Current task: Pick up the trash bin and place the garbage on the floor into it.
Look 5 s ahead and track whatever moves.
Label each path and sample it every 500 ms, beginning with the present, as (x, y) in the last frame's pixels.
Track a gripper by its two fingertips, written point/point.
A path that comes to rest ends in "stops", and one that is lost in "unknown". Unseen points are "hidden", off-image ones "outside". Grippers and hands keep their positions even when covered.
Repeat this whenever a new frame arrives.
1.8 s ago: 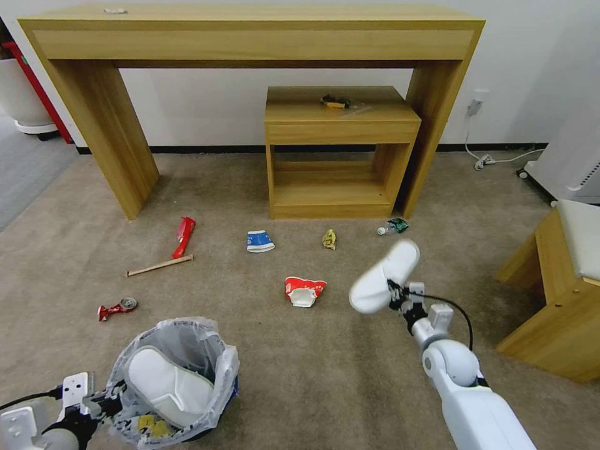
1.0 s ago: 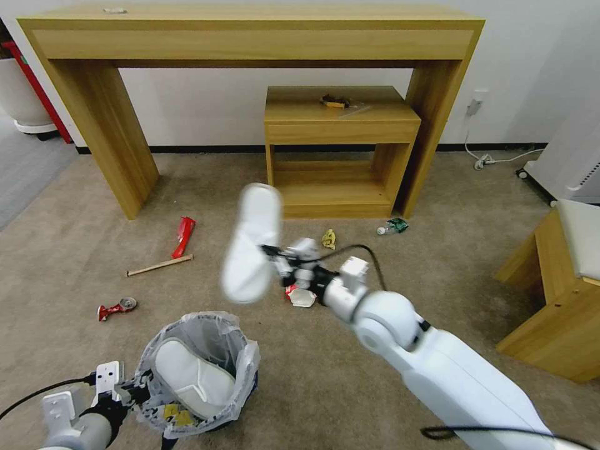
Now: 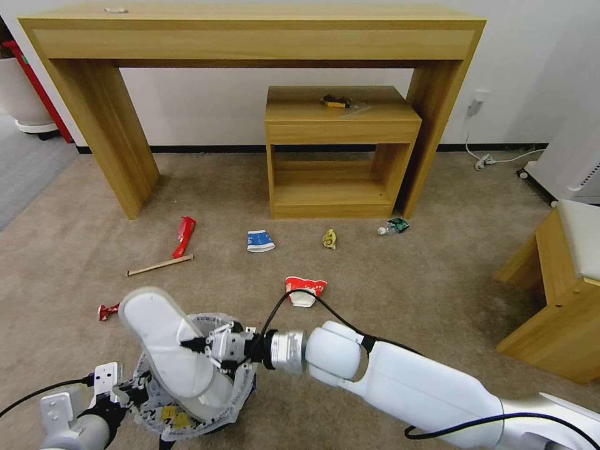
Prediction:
trash bin with plastic liner: (194, 377) (193, 375) (182, 377) (162, 382) (154, 390) (157, 389) (157, 389) (157, 389) (158, 390) (161, 390) (153, 382)
white slipper: (169, 341) (190, 359) (187, 369) (168, 376) (160, 384) (162, 382) (164, 383) (164, 384) (165, 384) (169, 384) (160, 376)
crushed red can: (117, 308) (117, 308) (117, 308) (117, 308) (117, 308) (122, 316) (154, 322) (196, 323) (242, 323) (265, 332) (286, 352)
long tan stick: (160, 265) (160, 265) (160, 265) (160, 265) (160, 265) (165, 271) (192, 276) (229, 277) (268, 277) (290, 283) (308, 299)
long red wrapper: (184, 237) (184, 237) (184, 237) (184, 237) (184, 237) (189, 242) (214, 245) (247, 247) (283, 247) (303, 251) (321, 265)
crushed red and white paper cup: (305, 292) (305, 292) (305, 292) (305, 292) (305, 292) (312, 298) (344, 303) (386, 305) (427, 305) (455, 312) (485, 332)
robot's left gripper: (152, 371)/(152, 371) (151, 370)/(151, 370) (149, 372)/(149, 372) (118, 382)/(118, 382) (107, 394)/(107, 394) (109, 390)/(109, 389) (111, 391)/(111, 391) (111, 391)/(111, 391) (112, 392)/(112, 392) (114, 392)/(115, 392) (106, 384)/(106, 384)
robot's right gripper: (183, 346)/(183, 346) (207, 351)/(206, 356) (224, 309)/(212, 338) (323, 261)/(292, 283) (387, 268)/(352, 282) (381, 268)/(346, 281) (378, 272)/(343, 286) (375, 270)/(341, 284) (374, 270)/(339, 283) (372, 272)/(338, 285) (368, 283)/(334, 297)

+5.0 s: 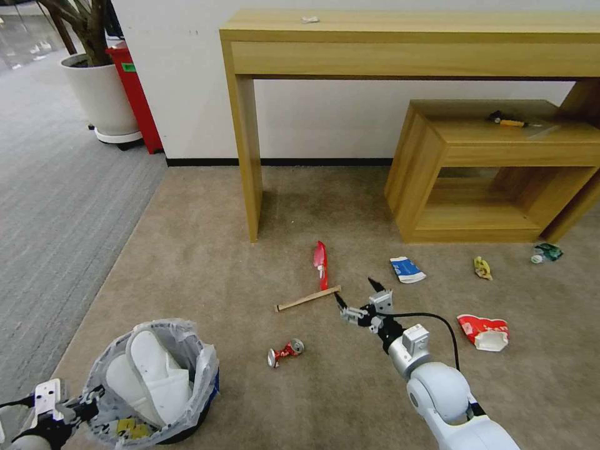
trash bin with plastic liner: (153, 382) (153, 374) (154, 367) (157, 362) (159, 359) (161, 357) (163, 355) (163, 355) (165, 351) stops
white slipper: (160, 376) (161, 368) (163, 360) (164, 355) (167, 352) (169, 350) (171, 348) (171, 349) (172, 345) stops
robot's left gripper: (106, 384)/(106, 384) (102, 367)/(102, 367) (111, 364)/(111, 364) (110, 360)/(110, 360) (115, 356)/(115, 356) (116, 354)/(117, 354) (117, 353)/(117, 353) (119, 354)/(119, 354) (117, 346)/(117, 346) stops
robot's right gripper: (368, 283)/(334, 297) (338, 318)/(311, 334) (323, 312)/(314, 344) (293, 332)/(295, 366) (294, 339)/(295, 363) (295, 353)/(295, 358) (289, 342)/(289, 342) (296, 339)/(296, 343) (293, 333)/(295, 355) (292, 335)/(299, 367) (296, 330)/(301, 360)

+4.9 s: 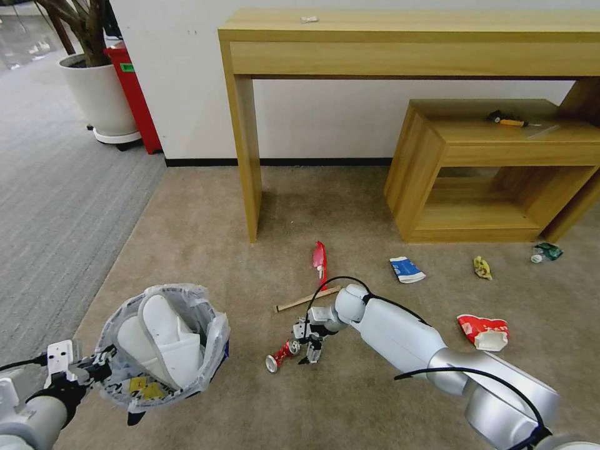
trash bin with plastic liner: (165, 346) (167, 347) (168, 347) (168, 347) (168, 348) (180, 336) (203, 325) (214, 319) (206, 325) (193, 336) (181, 345)
white slipper: (172, 341) (175, 342) (175, 342) (175, 342) (175, 342) (188, 332) (210, 322) (221, 317) (213, 322) (197, 333) (184, 341)
crushed red can: (282, 355) (282, 355) (280, 351) (276, 344) (273, 338) (266, 277) (243, 269) (227, 294) (219, 317) (210, 343) (202, 363)
robot's left gripper: (118, 343)/(118, 343) (122, 344)/(123, 344) (122, 346)/(122, 346) (125, 344)/(125, 344) (123, 343)/(124, 343) (138, 333)/(138, 333) (168, 315)/(168, 315) (178, 310)/(178, 310) (177, 310)/(177, 310) (156, 325)/(156, 325) (138, 335)/(138, 335)
robot's right gripper: (295, 331)/(301, 362) (292, 334)/(296, 360) (290, 338)/(293, 356) (287, 341)/(289, 357) (283, 326)/(282, 341) (281, 268)/(275, 283) (259, 241)/(254, 260) (238, 282)/(235, 306) (251, 262)/(240, 305) (341, 244)/(312, 263) (388, 269)/(356, 283)

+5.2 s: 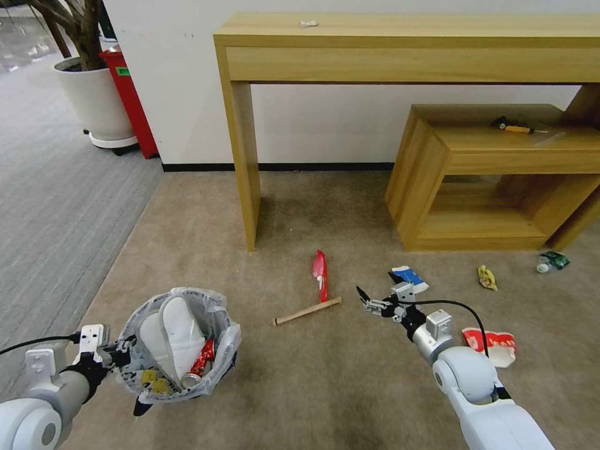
trash bin with plastic liner: (180, 345) (182, 344) (181, 343) (178, 342) (184, 340) (186, 339) (187, 338) (187, 337) (192, 335) (209, 331) (225, 327)
white slipper: (183, 341) (185, 340) (185, 339) (181, 337) (188, 335) (190, 334) (191, 333) (191, 332) (196, 331) (212, 326) (228, 322)
crushed red can: (202, 362) (204, 360) (204, 358) (202, 357) (208, 356) (210, 354) (211, 353) (212, 352) (216, 351) (230, 347) (244, 344)
long tan stick: (307, 311) (307, 338) (307, 352) (307, 352) (307, 352) (307, 352) (306, 346) (305, 337) (295, 323) (263, 299) (232, 275)
long red wrapper: (321, 275) (322, 296) (323, 307) stops
crushed red and white paper cup: (490, 347) (506, 377) (515, 394) stops
robot's left gripper: (138, 335)/(139, 335) (141, 333)/(141, 333) (141, 336)/(142, 336) (133, 334)/(134, 334) (142, 333)/(142, 333) (144, 332)/(144, 332) (146, 331)/(146, 331) (145, 330)/(145, 330) (149, 330)/(149, 330) (177, 321)/(177, 321) (198, 310)/(198, 310)
robot's right gripper: (390, 275)/(358, 289) (382, 280)/(353, 298) (336, 311)/(330, 344) (320, 334)/(323, 364) (316, 343)/(318, 365) (314, 342)/(314, 360) (314, 344)/(314, 354) (313, 345)/(313, 347) (299, 305)/(299, 305) (280, 214)/(280, 214) (225, 248)/(225, 248)

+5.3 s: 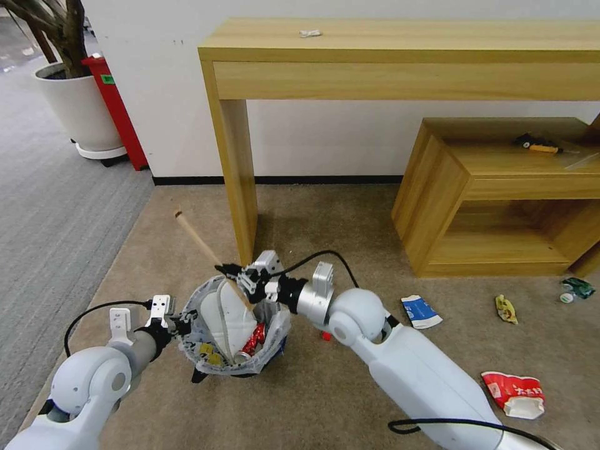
trash bin with plastic liner: (234, 324) (231, 323) (222, 327) (212, 333) (213, 332) (214, 332) (216, 331) (225, 329) (234, 327) (244, 325) (239, 330)
white slipper: (237, 320) (232, 317) (224, 321) (215, 328) (217, 328) (218, 327) (220, 326) (229, 324) (238, 322) (247, 320) (241, 325)
crushed red can: (252, 342) (248, 342) (240, 346) (231, 352) (232, 351) (234, 350) (235, 350) (244, 348) (252, 345) (261, 343) (255, 350)
long tan stick: (215, 262) (227, 309) (209, 326) (197, 337) (198, 337) (200, 336) (202, 335) (211, 333) (220, 330) (230, 328) (222, 334)
long red wrapper: (323, 307) (323, 307) (323, 307) (323, 307) (322, 307) (321, 307) (320, 307) (291, 298) (262, 288) (233, 278) (228, 300)
robot's left gripper: (199, 311)/(199, 311) (195, 309)/(195, 309) (179, 316)/(179, 316) (176, 322)/(176, 322) (179, 322)/(179, 322) (179, 320)/(179, 320) (180, 319)/(180, 319) (179, 317)/(179, 317) (189, 316)/(189, 316) (209, 310)/(209, 310) (205, 308)/(205, 308)
robot's right gripper: (218, 271)/(218, 271) (232, 293)/(222, 304) (301, 255)/(273, 267) (350, 305)/(322, 308) (340, 307)/(321, 310) (331, 312)/(325, 313) (326, 313)/(326, 313) (326, 289)/(326, 289) (297, 217)/(297, 217) (247, 277)/(246, 277) (254, 292)/(243, 304)

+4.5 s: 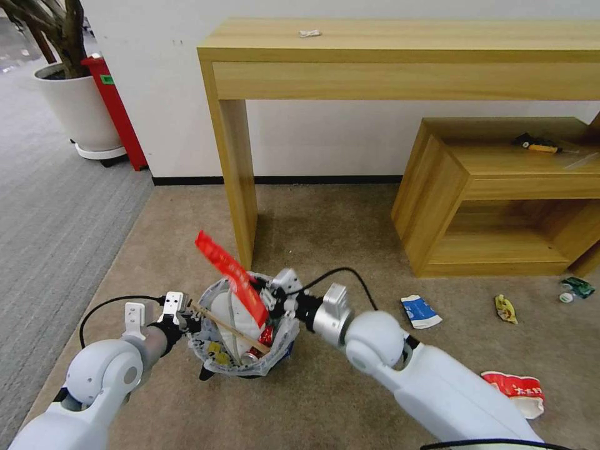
trash bin with plastic liner: (244, 325) (239, 330) (234, 335) (232, 341) (234, 347) (235, 349) (235, 350) (235, 349) (235, 347) (236, 346) (240, 345)
white slipper: (247, 320) (241, 325) (235, 330) (232, 335) (235, 341) (236, 343) (237, 344) (237, 342) (238, 340) stops
crushed red can: (261, 343) (255, 350) (250, 358) (247, 364) (247, 371) (248, 373) (249, 374) (249, 373) stops
long tan stick: (230, 328) (222, 334) (215, 340) (212, 345) (215, 349) (216, 351) (217, 352) (217, 351) (218, 349) (219, 347) (224, 345)
long red wrapper: (233, 278) (228, 300) (223, 322) (222, 338) (228, 345) (230, 348) (231, 349) (230, 348) (230, 346) (231, 345) (235, 344)
crushed red and white paper cup: (515, 394) (515, 394) (515, 394) (507, 394) (488, 394) (451, 394) (410, 394) (412, 393) (415, 389) (412, 363) (371, 313)
robot's left gripper: (209, 310)/(209, 310) (205, 308)/(205, 308) (198, 316)/(198, 316) (191, 328)/(191, 328) (196, 332)/(196, 332) (199, 333)/(200, 333) (199, 334)/(199, 334) (200, 332)/(200, 332) stops
robot's right gripper: (247, 277)/(246, 277) (254, 292)/(243, 304) (294, 259)/(265, 278) (372, 275)/(338, 286) (404, 293)/(369, 303) (421, 307)/(385, 317) (439, 340)/(409, 363) (439, 381)/(418, 409) (421, 389)/(411, 403) (407, 374)/(407, 374) (375, 299)/(375, 299)

